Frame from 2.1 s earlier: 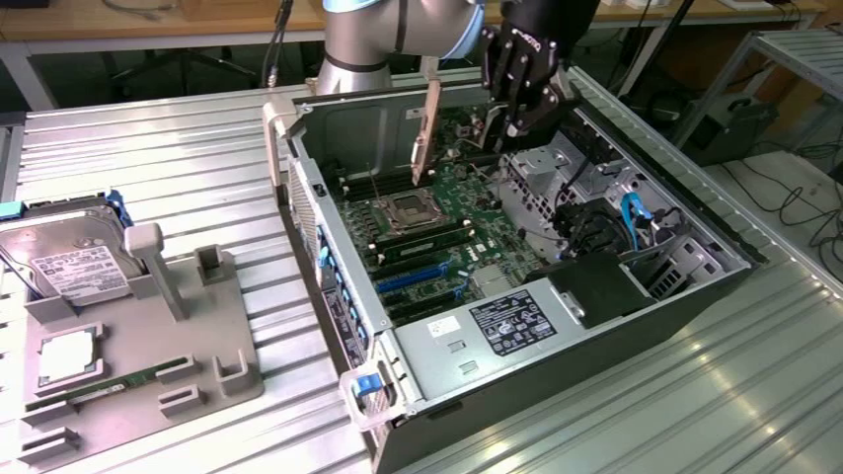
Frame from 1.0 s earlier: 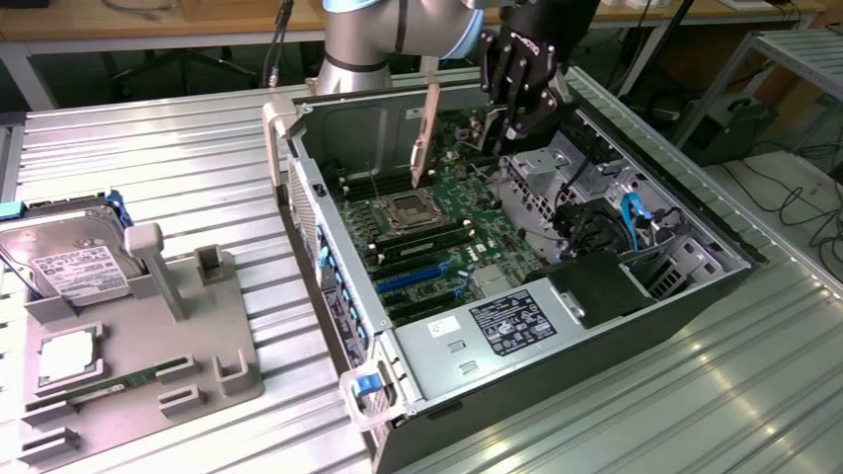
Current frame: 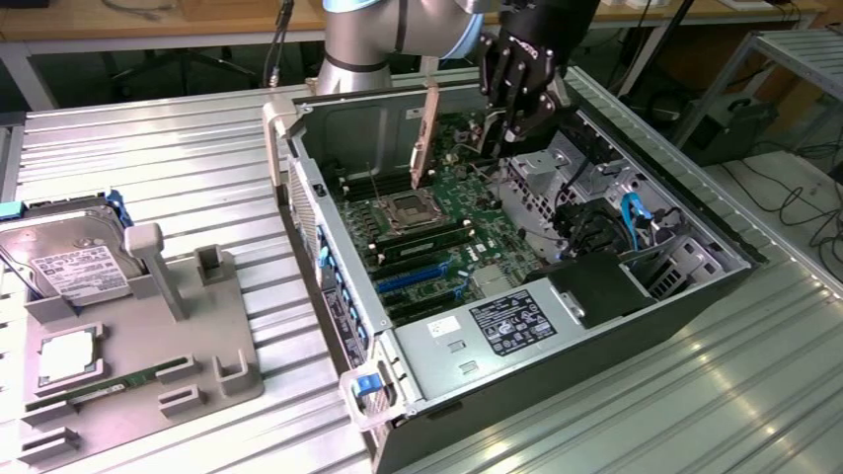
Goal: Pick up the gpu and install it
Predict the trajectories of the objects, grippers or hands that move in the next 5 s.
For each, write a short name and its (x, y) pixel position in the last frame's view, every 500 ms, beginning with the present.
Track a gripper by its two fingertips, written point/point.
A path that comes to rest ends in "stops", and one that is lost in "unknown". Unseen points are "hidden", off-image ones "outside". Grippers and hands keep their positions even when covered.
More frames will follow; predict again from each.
green graphics card with metal bracket: (470, 141) (470, 142) (469, 144) (469, 146) (469, 149) (468, 154) (468, 160) (469, 164) (469, 166) (467, 171) (465, 174)
gripper: (493, 142)/(501, 153) (492, 143)/(501, 154) (491, 147)/(499, 158) (490, 149)/(499, 160) (490, 151)/(498, 162) (488, 156)/(496, 167) (484, 164)/(493, 175) (483, 166)/(493, 176) (483, 167)/(492, 178) (481, 171)/(490, 181) (479, 176)/(488, 187)

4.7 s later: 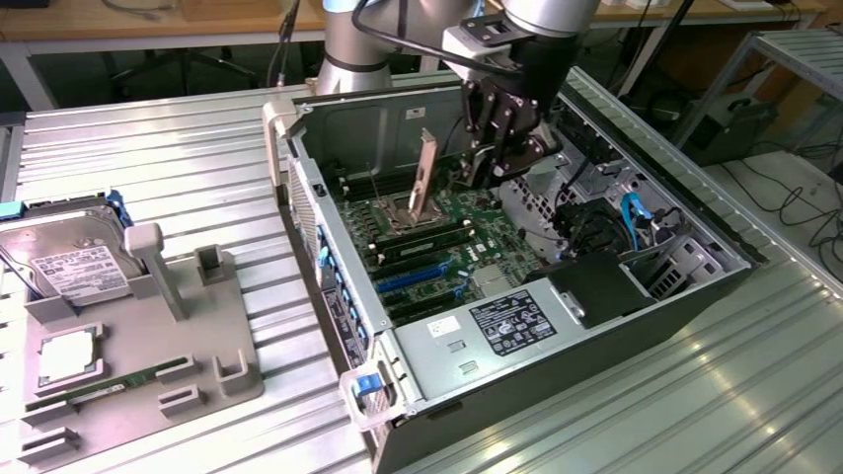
green graphics card with metal bracket: (466, 172) (465, 175) (463, 177) (462, 179) (461, 181) (460, 183) (459, 185) (458, 187) (456, 189) stops
gripper: (480, 174)/(489, 184) (479, 178)/(488, 188) (478, 179)/(487, 190) (477, 180)/(486, 191) (475, 182)/(484, 193) (474, 184)/(482, 195) stops

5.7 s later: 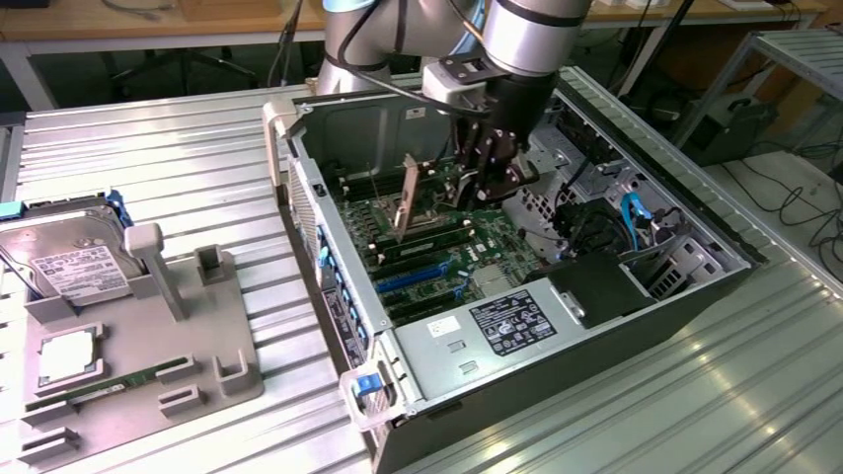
green graphics card with metal bracket: (450, 195) (448, 196) (443, 198) (439, 200) (436, 203) (432, 208) (429, 213) (425, 219) (421, 224) (418, 229) (415, 234)
gripper: (467, 196)/(475, 206) (465, 200)/(472, 210) (460, 201)/(468, 212) (460, 202)/(467, 213) (455, 205)/(462, 216) (452, 209)/(459, 220) (447, 215)/(453, 226) (441, 220)/(447, 231) (439, 228)/(446, 239) (437, 232)/(443, 243) (436, 236)/(442, 248)

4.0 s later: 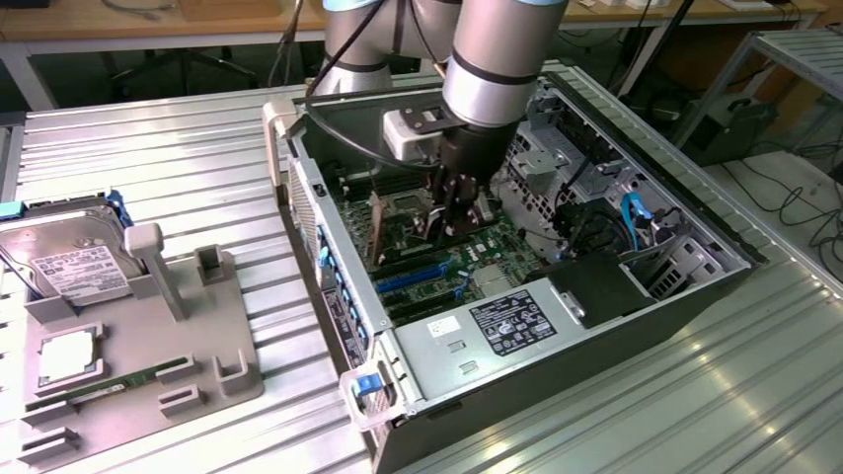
green graphics card with metal bracket: (421, 224) (418, 229) (415, 234) (412, 239) (409, 244) (406, 248) (404, 251) stops
gripper: (439, 228)/(446, 239) (437, 232)/(443, 243) (436, 236)/(442, 248) (430, 241)/(436, 253) (428, 246)/(434, 258) (424, 251)/(431, 262) (422, 254)/(428, 266) stops

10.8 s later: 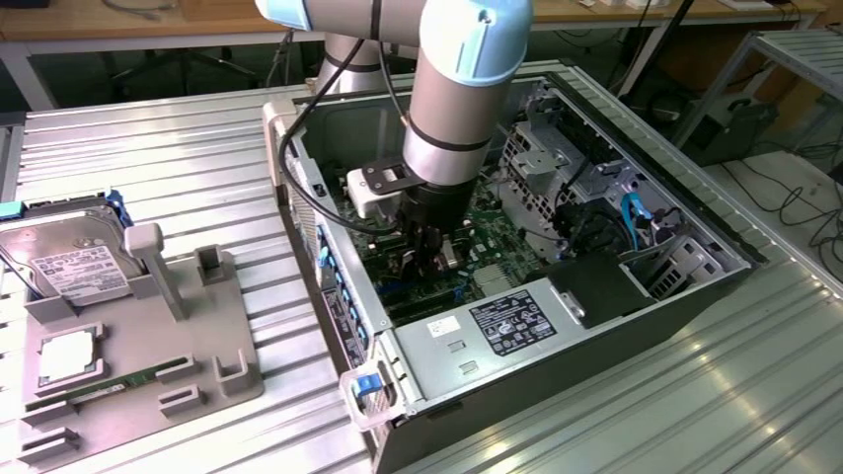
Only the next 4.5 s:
gripper: (412, 266)/(418, 277) (412, 266)/(418, 277) (412, 267)/(418, 279) (411, 269)/(417, 281) (411, 269)/(417, 281) (411, 269)/(417, 281) (411, 266)/(419, 282) (414, 256)/(422, 273) (417, 244)/(426, 261) (421, 232)/(430, 249)

